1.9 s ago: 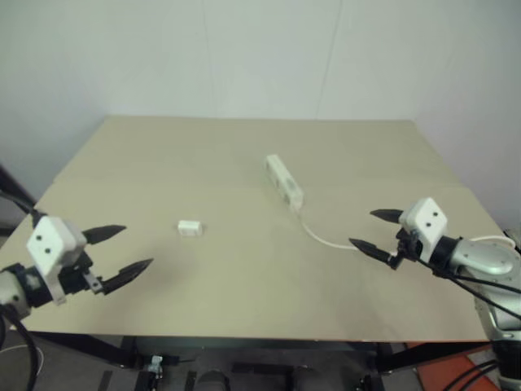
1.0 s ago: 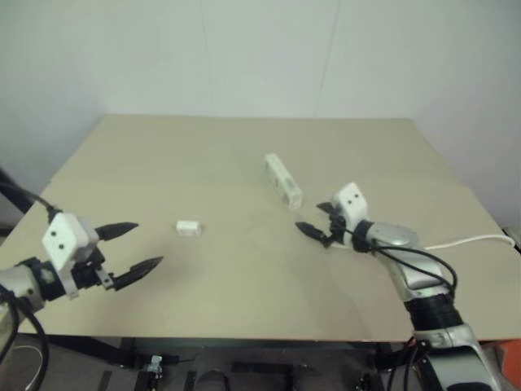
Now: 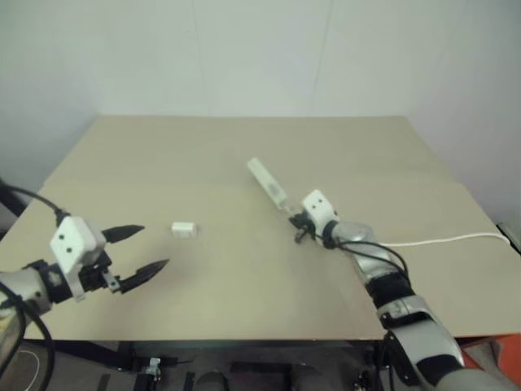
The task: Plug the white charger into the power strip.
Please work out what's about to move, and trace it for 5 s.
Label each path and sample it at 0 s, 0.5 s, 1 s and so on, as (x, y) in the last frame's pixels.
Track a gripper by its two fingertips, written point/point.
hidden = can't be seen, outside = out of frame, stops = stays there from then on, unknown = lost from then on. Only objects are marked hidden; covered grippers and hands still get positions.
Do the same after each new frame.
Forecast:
white power strip with blue sockets: (268, 183) (247, 240) (252, 240) (254, 239) (253, 239) (251, 239) (246, 241) (242, 251) (240, 258) (239, 264) (239, 264)
white charger: (185, 229) (180, 231) (184, 230) (186, 230) (185, 230) (183, 230) (180, 231) stops
left gripper: (146, 227)/(170, 259) (149, 224)/(173, 257) (152, 226)/(174, 259) (155, 225)/(176, 259) (161, 227)/(180, 263) (167, 232)/(183, 269) (169, 233)/(184, 271) (169, 231)/(184, 271) (169, 206)/(180, 243) (170, 176)/(176, 209) (177, 194)/(171, 222)
right gripper: (292, 215)/(288, 218) (293, 252)/(291, 257) (308, 241)/(304, 266) (299, 233)/(289, 262) (282, 231)/(268, 257) (278, 233)/(263, 259) (272, 234)/(259, 259) (270, 238)/(260, 267) (267, 243)/(260, 274) (264, 248)/(259, 279) (265, 248)/(260, 280)

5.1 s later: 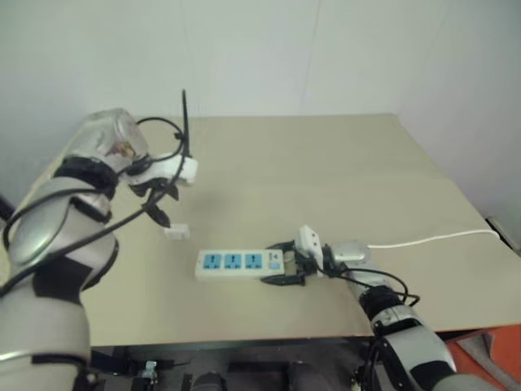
white charger: (177, 231) (179, 231) (179, 231) (180, 230) (197, 216) (225, 202) (242, 222) (252, 242) (252, 252) (252, 254) (251, 257)
left gripper: (178, 200)/(170, 227) (185, 215)/(176, 241) (188, 224)/(180, 249) (190, 228)/(184, 246) (205, 215)/(204, 226) (233, 197)/(234, 209) (249, 211)/(253, 226) (260, 229)/(263, 244) (260, 241)/(263, 255) (259, 243)/(262, 257) (258, 247)/(262, 261)

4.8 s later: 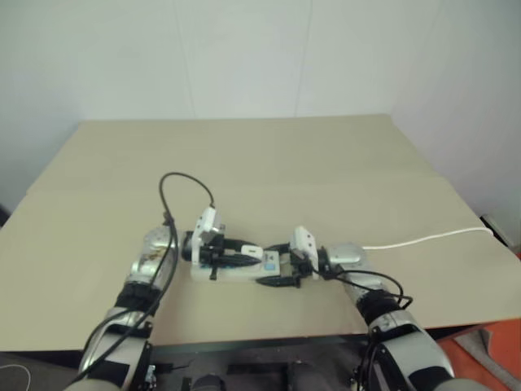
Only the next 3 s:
left gripper: (258, 247)/(262, 261) (257, 248)/(261, 262) (252, 249)/(255, 266) (247, 251)/(249, 269) (242, 245)/(243, 267) (232, 218)/(231, 246) (215, 199)/(215, 230)
right gripper: (263, 249)/(255, 280) (262, 249)/(255, 280) (261, 250)/(254, 281) (261, 251)/(253, 282) (260, 251)/(253, 282) (262, 251)/(256, 282) (269, 250)/(267, 282)

